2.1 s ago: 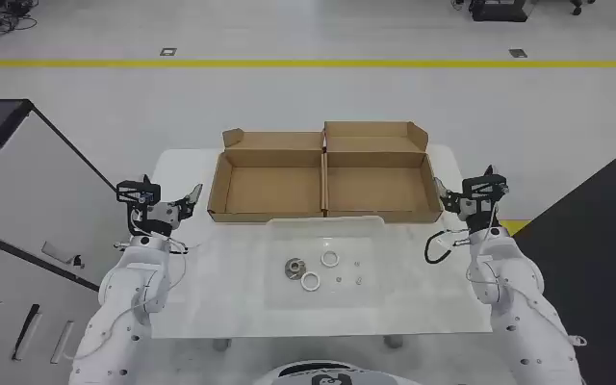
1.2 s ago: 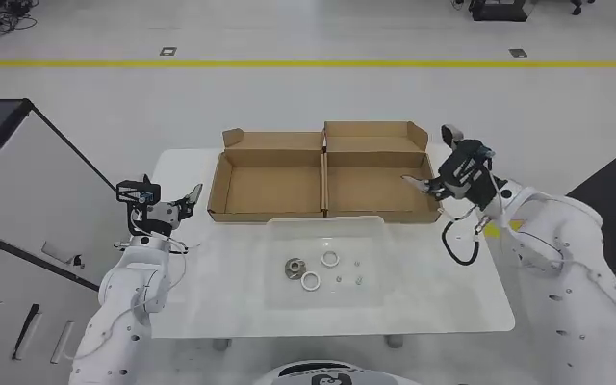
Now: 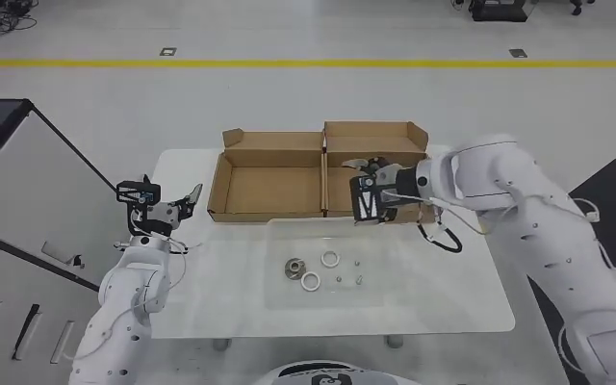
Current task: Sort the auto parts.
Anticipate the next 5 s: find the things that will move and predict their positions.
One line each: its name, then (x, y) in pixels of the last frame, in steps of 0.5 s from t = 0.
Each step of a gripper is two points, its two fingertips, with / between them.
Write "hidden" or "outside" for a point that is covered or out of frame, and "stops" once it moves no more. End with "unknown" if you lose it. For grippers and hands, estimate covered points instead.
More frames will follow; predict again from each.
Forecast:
robot's right gripper: (357, 227)/(349, 158) (365, 249)/(340, 186) (372, 256)/(341, 198) (369, 260)/(341, 206) (365, 263)/(340, 211) (367, 273)/(342, 222) (371, 279)/(346, 227) (370, 281)/(344, 230) (373, 279)/(348, 228) (367, 275)/(349, 238) (365, 272)/(352, 246)

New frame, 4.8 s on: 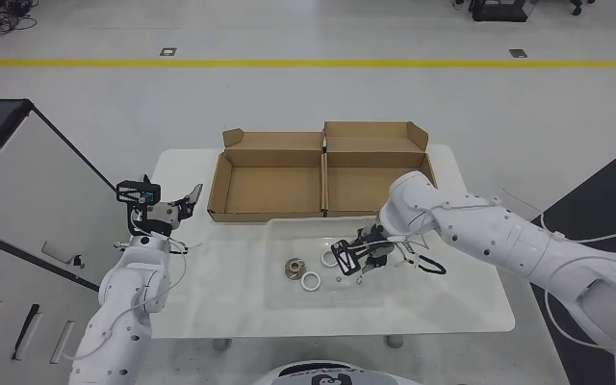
small silver bolt: (359, 280) (359, 280) hidden hidden hidden hidden hidden hidden hidden (346, 263) (350, 251)
robot's right gripper: (365, 271)/(352, 244) (366, 276)/(351, 250) (365, 283)/(351, 259) (366, 284)/(352, 260) (365, 284)/(352, 261) (364, 284)/(353, 263) (360, 276)/(359, 273) (357, 266)/(357, 265) (353, 258)/(352, 257) (347, 258)/(347, 258) (353, 246)/(353, 246)

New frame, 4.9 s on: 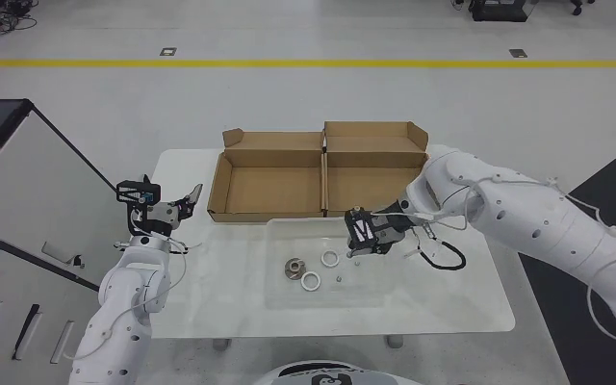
small silver bolt: (349, 254) (350, 239) (338, 223) (331, 215) (326, 208) (334, 200) (352, 191) (389, 196) (430, 209) (410, 225) (388, 232)
robot's right gripper: (352, 248)/(352, 247) (353, 234)/(353, 233) (339, 216)/(339, 216) (329, 202)/(328, 201) (329, 202)/(328, 201) (326, 193)/(326, 192) (349, 185)/(349, 184) (390, 191)/(390, 189) (399, 202)/(398, 201) (432, 214)/(431, 212) (378, 223)/(377, 222)

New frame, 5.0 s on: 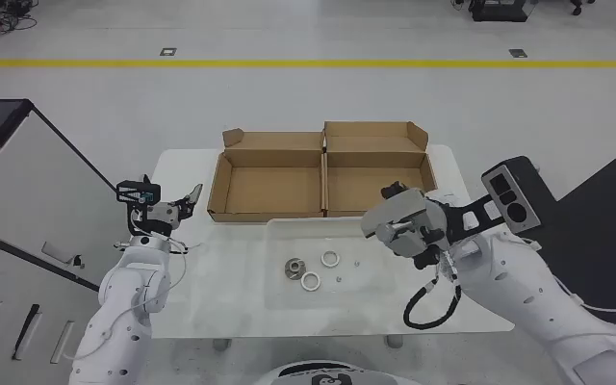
small silver bolt: (388, 232) (421, 229) (339, 233) (402, 228) (411, 231) (413, 232) (409, 205) (409, 157) (402, 142) (390, 153) (394, 165)
robot's right gripper: (378, 223)/(377, 222) (408, 219)/(408, 218) (333, 225)/(332, 224) (391, 220)/(390, 218) (400, 223)/(399, 221) (400, 223)/(399, 221) (389, 202)/(389, 201) (410, 148)/(409, 147) (394, 138)/(394, 138) (395, 148)/(395, 147) (394, 164)/(394, 164)

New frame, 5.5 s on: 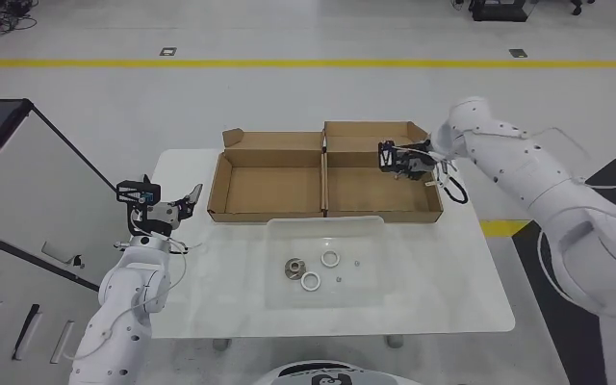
small silver bolt: (397, 177) (398, 183) (400, 189) (402, 195) (402, 195) (402, 194) (402, 194) (402, 194) hidden hidden hidden
robot's right gripper: (400, 173)/(400, 172) (397, 183)/(397, 182) (402, 193)/(402, 192) (405, 193)/(405, 193) (403, 197)/(404, 189) (401, 199)/(407, 157) (398, 181)/(401, 136) (389, 182)/(384, 128) (394, 215)/(380, 154) (382, 239)/(367, 178) (373, 242)/(362, 182)

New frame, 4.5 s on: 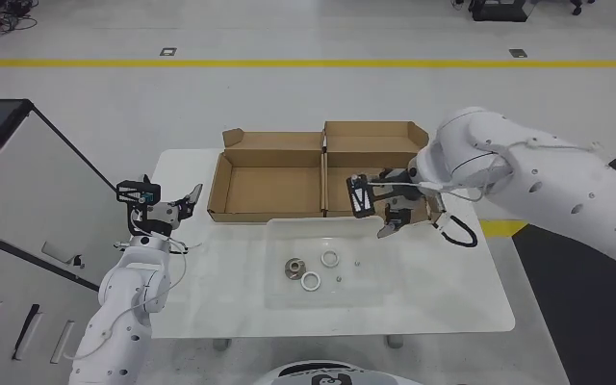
robot's right gripper: (382, 239)/(367, 178) (373, 242)/(362, 182) (370, 257)/(366, 197) (361, 275)/(366, 221) (360, 282)/(365, 230) (359, 284)/(361, 236) (358, 276)/(360, 245) (359, 274)/(361, 251) (359, 269)/(362, 249) stops

